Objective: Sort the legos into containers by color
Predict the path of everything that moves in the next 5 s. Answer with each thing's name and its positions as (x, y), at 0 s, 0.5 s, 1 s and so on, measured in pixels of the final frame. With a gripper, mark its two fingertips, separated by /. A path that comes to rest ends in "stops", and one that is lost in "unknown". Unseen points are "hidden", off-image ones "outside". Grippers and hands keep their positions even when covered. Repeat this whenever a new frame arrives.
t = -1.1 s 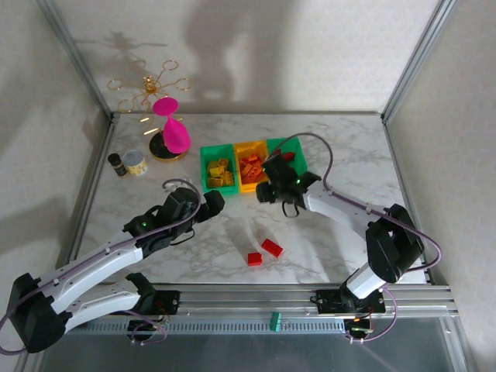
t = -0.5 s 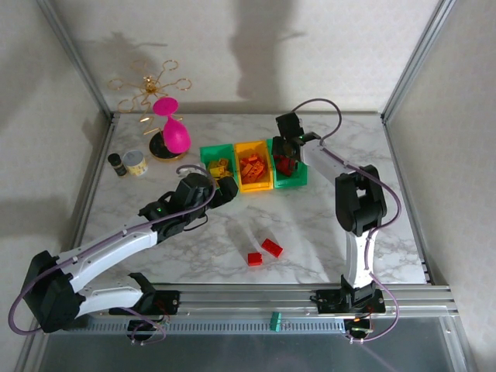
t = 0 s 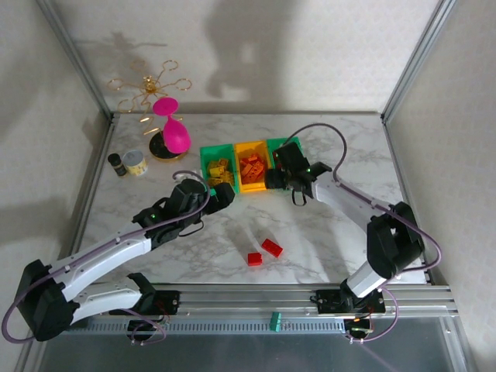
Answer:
long red lego brick: (272, 248) (272, 248) (272, 248) (273, 247) (276, 240) (279, 228) (282, 194) (285, 167) (288, 165) hidden hidden
robot's left gripper: (206, 199)/(229, 188) (195, 215)/(218, 204) (192, 220)/(215, 208) (192, 221)/(215, 209) (192, 221)/(215, 209) (194, 216)/(217, 205) (204, 197)/(228, 187) (211, 190)/(235, 181) (207, 186)/(231, 177) (194, 195)/(218, 185) (182, 217)/(205, 205)
robot's right gripper: (272, 179)/(294, 178) (270, 233)/(292, 227) (268, 252)/(290, 246) (269, 247)/(286, 242) (269, 240)/(277, 238) (275, 220)/(283, 219) (286, 167)/(293, 168) (285, 150)/(293, 151) (280, 149)/(296, 149) (262, 175)/(285, 173) (248, 234)/(273, 230)

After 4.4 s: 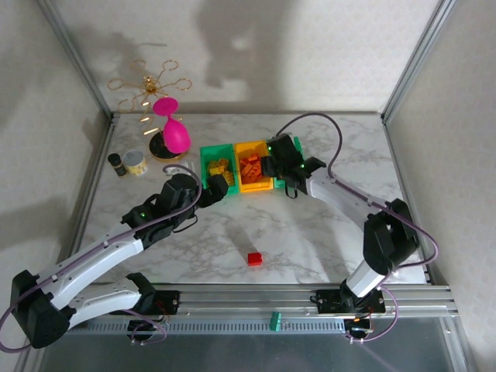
square red lego brick: (254, 259) (254, 259) (254, 259) (254, 259) hidden hidden (281, 163) (281, 161) stops
robot's left gripper: (198, 189)/(222, 179) (183, 214)/(207, 203) (179, 223)/(202, 212) (180, 225)/(203, 213) (183, 220)/(207, 209) (201, 193)/(224, 184) (205, 177)/(230, 169) (192, 172)/(217, 164) (123, 179)/(149, 163) (115, 201)/(140, 186) (136, 185)/(162, 177)
robot's right gripper: (268, 164)/(289, 163) (252, 223)/(277, 219) (244, 254)/(267, 251) (250, 257)/(263, 256) (252, 236)/(263, 235) (275, 161)/(286, 162) (281, 145)/(292, 146) (275, 132)/(301, 136) (334, 151)/(361, 162) (349, 177)/(374, 188) (332, 179)/(358, 183)

